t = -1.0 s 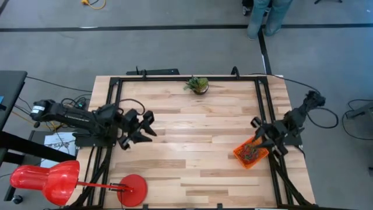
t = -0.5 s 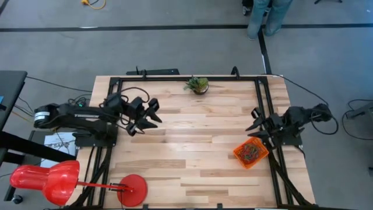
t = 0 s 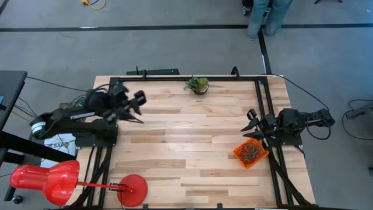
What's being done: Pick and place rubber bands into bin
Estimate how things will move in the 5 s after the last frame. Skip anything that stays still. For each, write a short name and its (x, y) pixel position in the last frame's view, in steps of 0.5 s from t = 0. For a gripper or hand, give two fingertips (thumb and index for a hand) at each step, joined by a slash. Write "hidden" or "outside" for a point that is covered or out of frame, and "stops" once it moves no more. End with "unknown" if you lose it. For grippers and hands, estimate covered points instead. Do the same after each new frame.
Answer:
person's hand: outside outside outside outside outside outside outside outside (312, 6)/(313, 12) (308, 16)/(308, 20) (293, 21)/(294, 24)
robot's left gripper: (142, 114)/(137, 118) (121, 127)/(116, 132) (140, 121)/(137, 125) (141, 120)/(139, 124) (139, 119)/(138, 124) (143, 116)/(143, 120) stops
robot's right gripper: (243, 135)/(241, 131) (240, 130)/(238, 127) (239, 130)/(238, 127) (239, 130)/(238, 127) (239, 130)/(237, 127) (235, 131)/(234, 128) stops

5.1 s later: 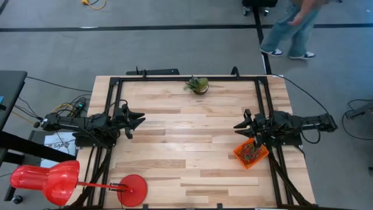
person's hand: (290, 22)/(291, 25) (335, 27)/(336, 30) (361, 30)/(364, 33) outside (360, 15)/(364, 20) (358, 14)/(359, 18) (359, 34)/(362, 37) (341, 36)/(344, 39) (315, 16)/(319, 19) (285, 6)/(286, 8) (266, 11)/(268, 14)

